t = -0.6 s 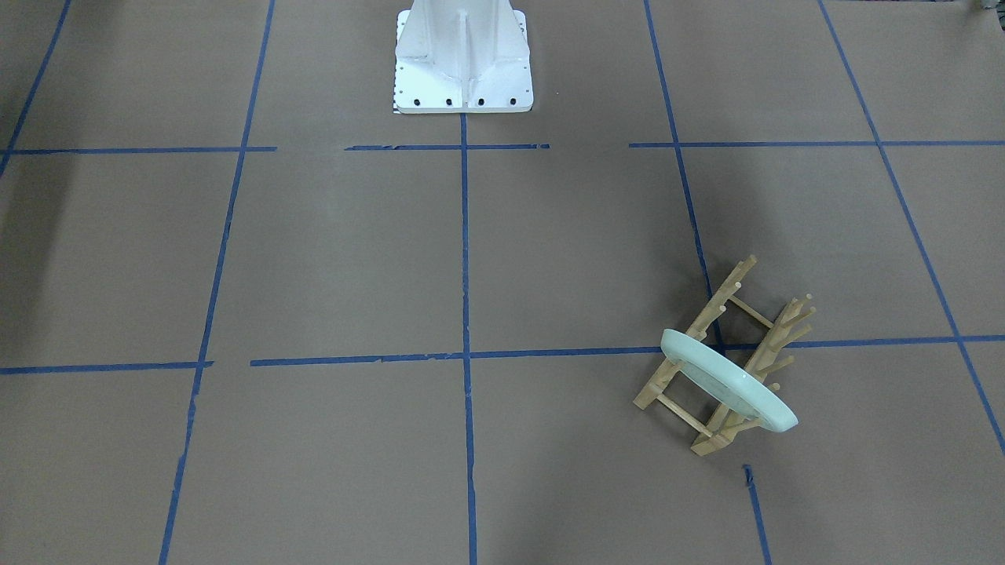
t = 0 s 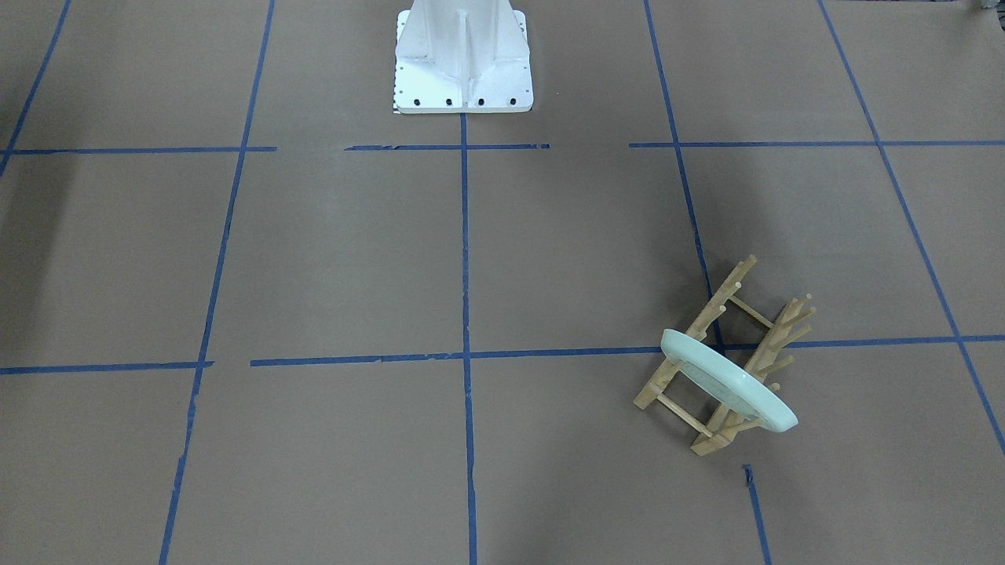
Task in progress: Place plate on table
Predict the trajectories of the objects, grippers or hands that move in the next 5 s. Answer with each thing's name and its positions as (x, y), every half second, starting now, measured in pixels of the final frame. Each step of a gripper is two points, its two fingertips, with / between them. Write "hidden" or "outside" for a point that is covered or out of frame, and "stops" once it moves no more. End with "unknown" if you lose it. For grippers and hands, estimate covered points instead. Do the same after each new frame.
pale green plate: (727, 381) (727, 381) (727, 381) (727, 381) (727, 381) (727, 381) (727, 381) (726, 380) (724, 377) (730, 369) (743, 355)
robot's left gripper: outside outside/(985, 265) (898, 292)/(842, 292) (798, 314)/(762, 320) (770, 355)/(761, 368) (743, 364)/(736, 378) (728, 377)/(724, 384) (724, 380)/(721, 384) (725, 378)/(724, 379) (730, 365)/(730, 365) (744, 340)/(744, 340)

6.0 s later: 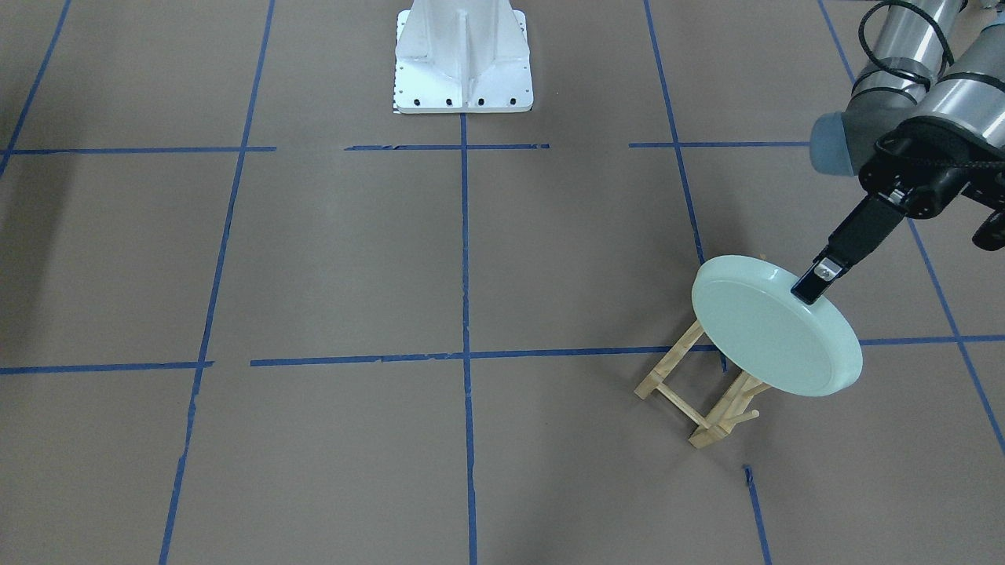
pale green plate: (776, 326) (735, 272) (694, 218) (645, 209) (594, 213) (578, 229) stops
robot's left gripper: (798, 300)/(799, 300) (777, 236)/(777, 235) (692, 185)/(691, 184) (575, 192)/(573, 192) (531, 203)/(529, 203) (533, 215)/(531, 214) (550, 216)/(513, 213) (616, 219)/(548, 214) (860, 237)/(782, 233) outside outside

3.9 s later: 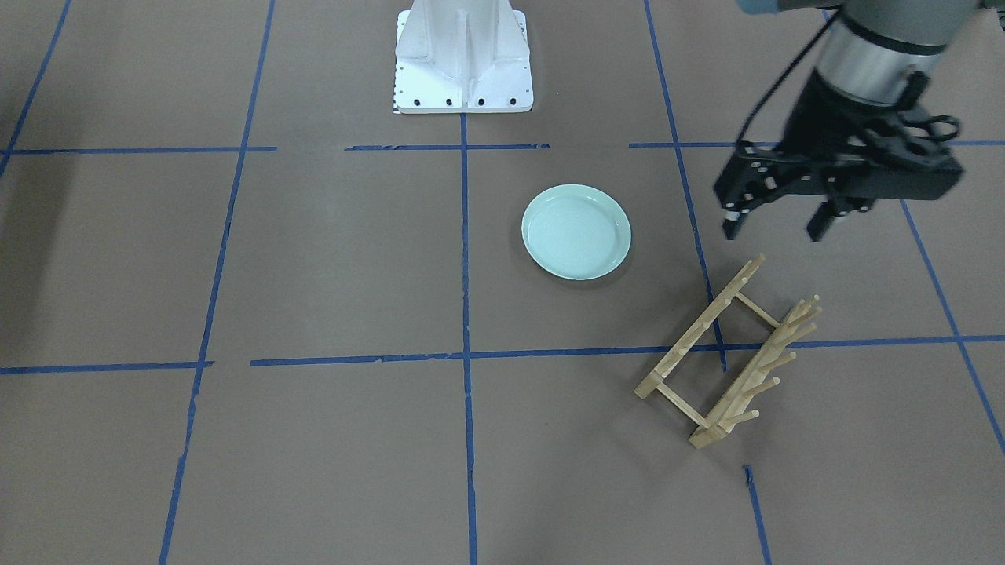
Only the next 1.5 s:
robot's left gripper: (806, 236)/(729, 233) outside/(991, 223) outside outside

